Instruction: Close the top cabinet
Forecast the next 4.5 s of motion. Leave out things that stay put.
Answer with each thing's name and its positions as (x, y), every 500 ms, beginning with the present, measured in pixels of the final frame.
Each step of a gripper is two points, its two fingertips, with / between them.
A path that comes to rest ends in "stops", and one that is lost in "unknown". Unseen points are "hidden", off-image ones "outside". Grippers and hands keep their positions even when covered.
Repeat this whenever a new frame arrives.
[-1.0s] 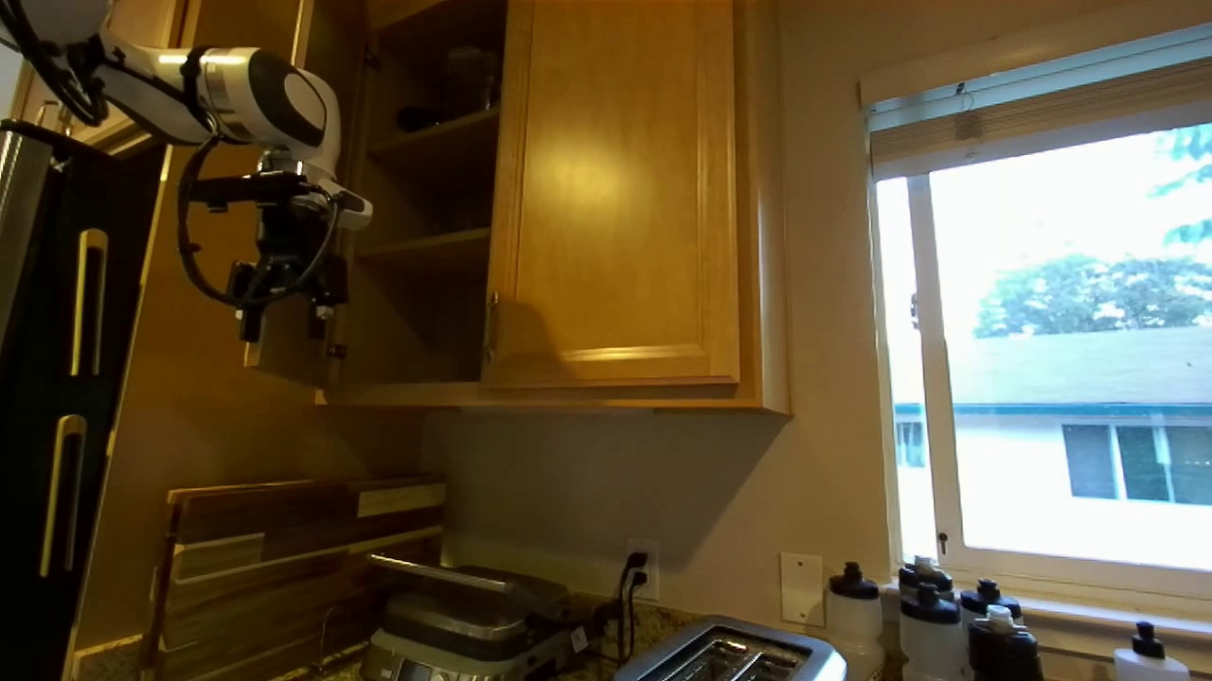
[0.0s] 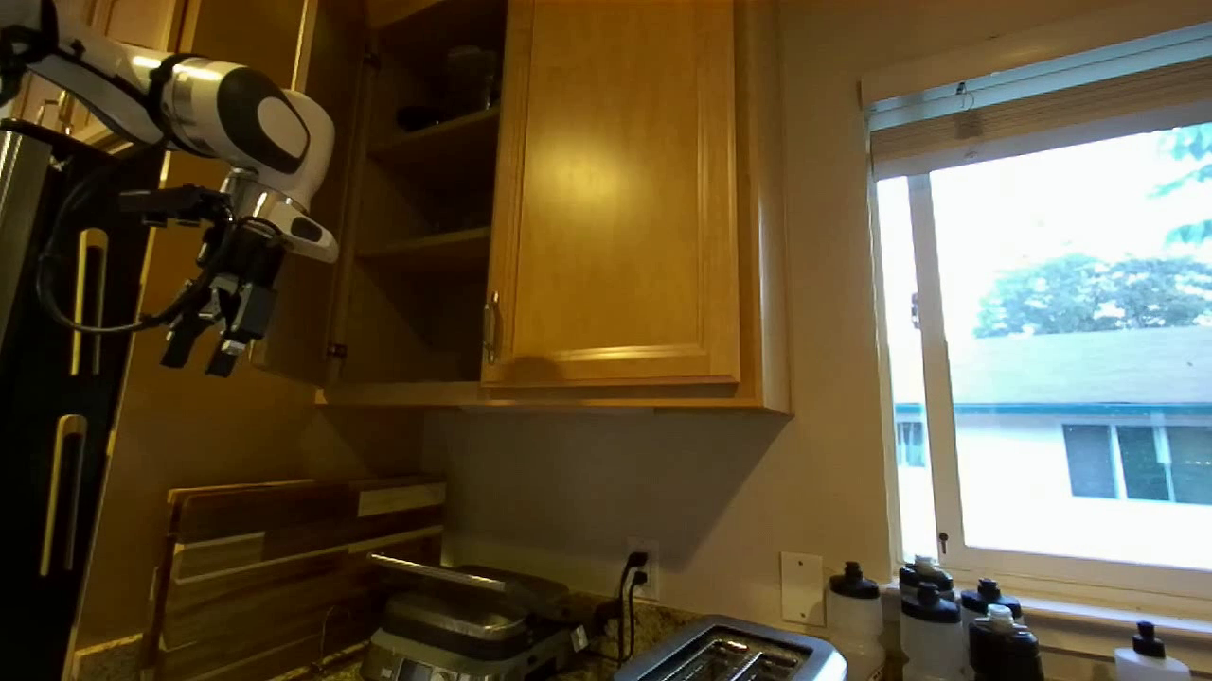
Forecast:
wooden cabinet door with metal handle: (314, 182) (317, 182) (320, 182) (346, 183) (375, 185) (391, 189) (403, 191) (414, 193) stops
gripper: (218, 375)/(175, 367) (133, 373)/(72, 366) (195, 372)/(128, 366) (275, 371)/(215, 365) (336, 361)/(281, 358) (385, 339)/(334, 343) (407, 338)/(361, 346) (404, 349)/(357, 359) (324, 366)/(270, 364) (277, 381)/(221, 368)

